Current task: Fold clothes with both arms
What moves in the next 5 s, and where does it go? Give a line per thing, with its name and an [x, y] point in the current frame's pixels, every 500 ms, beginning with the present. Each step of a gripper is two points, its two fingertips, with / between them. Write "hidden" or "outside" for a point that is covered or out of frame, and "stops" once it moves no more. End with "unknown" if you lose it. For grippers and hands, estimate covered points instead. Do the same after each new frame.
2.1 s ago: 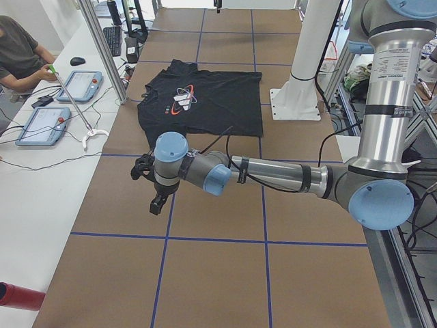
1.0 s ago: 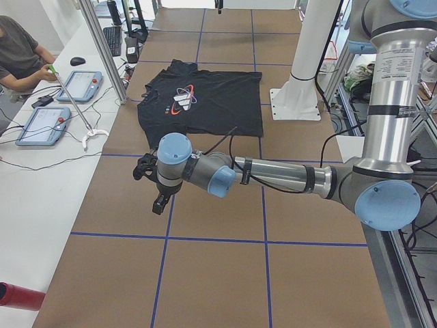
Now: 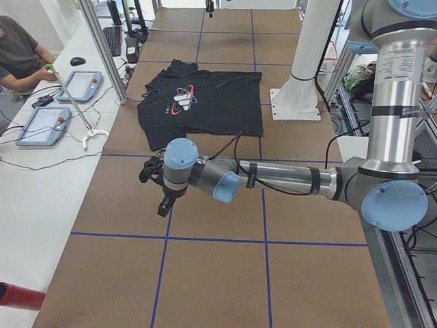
robot's left gripper: [165, 212]/[178, 191] [163, 208]/[177, 188] [168, 205]/[182, 185] [173, 201]/[187, 182] [173, 199]/[187, 179] stops
robot's right gripper: [213, 18]/[210, 13] [191, 32]/[189, 27] [183, 48]/[181, 42] [176, 55]/[175, 49] [173, 59]/[173, 54] [174, 62]/[175, 57] [175, 61]/[175, 60] [173, 59]/[173, 59] [179, 53]/[179, 53] [179, 68]/[179, 68] [176, 79]/[176, 79]

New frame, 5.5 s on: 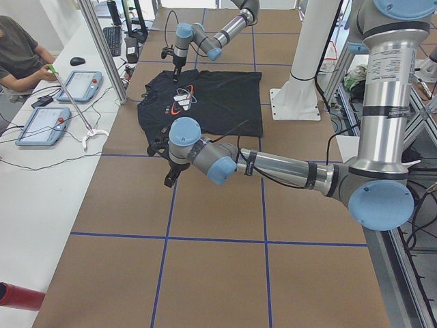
robot's left gripper: [171, 182]/[183, 163] [158, 144]/[168, 129] [151, 148]/[160, 135] [151, 153]/[157, 143] [154, 151]/[157, 143] [152, 151]/[155, 144] [152, 151]/[155, 145] [152, 147]/[153, 147] [153, 126]/[153, 126] [166, 101]/[166, 101] [166, 103]/[166, 103]
robot's right gripper: [177, 83]/[177, 82] [184, 77]/[186, 72] [201, 65]/[203, 60] [205, 61]/[207, 56] [206, 60]/[208, 56] stops

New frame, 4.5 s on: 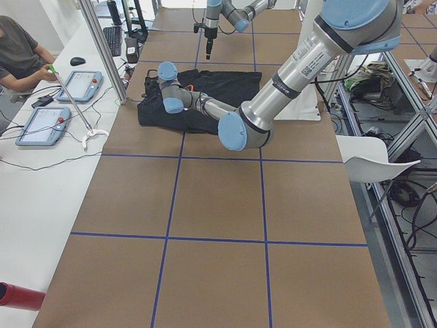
robot's left gripper: [167, 100]/[167, 100] [165, 103]/[165, 103] [167, 99]/[167, 90] [178, 99]/[178, 83] [183, 102]/[184, 85] [185, 104]/[185, 87] [186, 107]/[186, 90] [186, 107]/[186, 91] [187, 109]/[187, 93] stops
robot's right gripper: [209, 59]/[210, 54] [208, 59]/[210, 54] [209, 60]/[211, 54] [222, 71]/[229, 66] [242, 72]/[249, 66] [252, 73]/[259, 68] [260, 74]/[266, 70] stops

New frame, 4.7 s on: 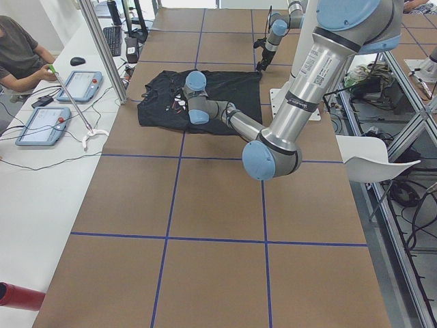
robot's left gripper: [187, 111]/[187, 94] [186, 113]/[187, 96] [186, 113]/[187, 97] [187, 113]/[187, 97] [197, 115]/[197, 98] [230, 116]/[225, 100] [254, 126]/[247, 113] [259, 136]/[252, 124] [262, 138]/[256, 127] [263, 138]/[258, 128] [261, 134]/[259, 132]
robot's right gripper: [259, 74]/[264, 70] [259, 74]/[264, 71] [261, 73]/[262, 73] [260, 72]/[260, 72] [261, 67]/[261, 67] stops

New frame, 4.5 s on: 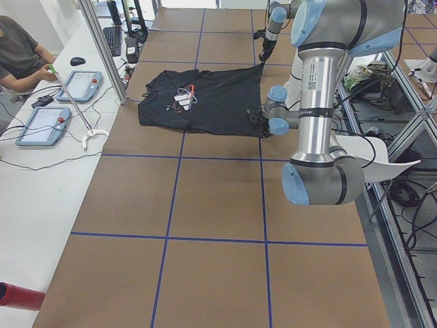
black printed T-shirt: [203, 101] [204, 101] [205, 101] [205, 101] [201, 101] [197, 102] [194, 102] [191, 102] [187, 101] stops
robot's left gripper: [263, 137]/[258, 128] [260, 133]/[260, 133] [262, 128]/[262, 128] [268, 117]/[268, 116] [271, 104]/[271, 104] [246, 91]/[246, 91] [213, 101]/[213, 101] [195, 113]/[195, 113] [172, 120]/[172, 120] [159, 125]/[159, 125] [150, 134]/[149, 123]
robot's right gripper: [263, 66]/[263, 66] [263, 66]/[263, 65] [263, 65]/[263, 65] [266, 63]/[266, 63] [269, 58]/[269, 58] [252, 52]/[252, 52] [225, 49]/[225, 49] [207, 47]/[207, 47] [191, 54]/[191, 54] [183, 62]/[183, 62] [173, 66]/[180, 62]

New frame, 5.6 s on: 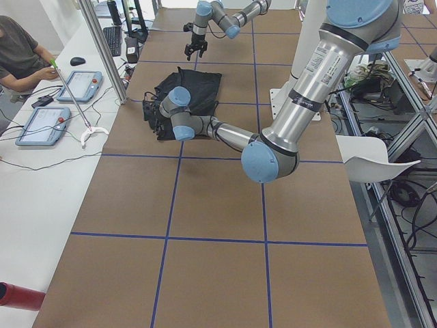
robot's left gripper: [155, 131]/[154, 114] [156, 131]/[155, 114] [156, 131]/[155, 114] [157, 133]/[155, 117] [157, 136]/[155, 120] [158, 138]/[156, 121] [158, 140]/[156, 123] [158, 141]/[156, 124] stops
robot's right gripper: [190, 61]/[201, 58] [208, 66]/[219, 64] [218, 73]/[227, 71] [221, 76]/[229, 74] [226, 76]/[226, 76] [225, 72]/[225, 72] [221, 72]/[222, 72] [217, 73]/[225, 71] [217, 74]/[224, 72] [216, 75]/[222, 73] [216, 76]/[220, 74]

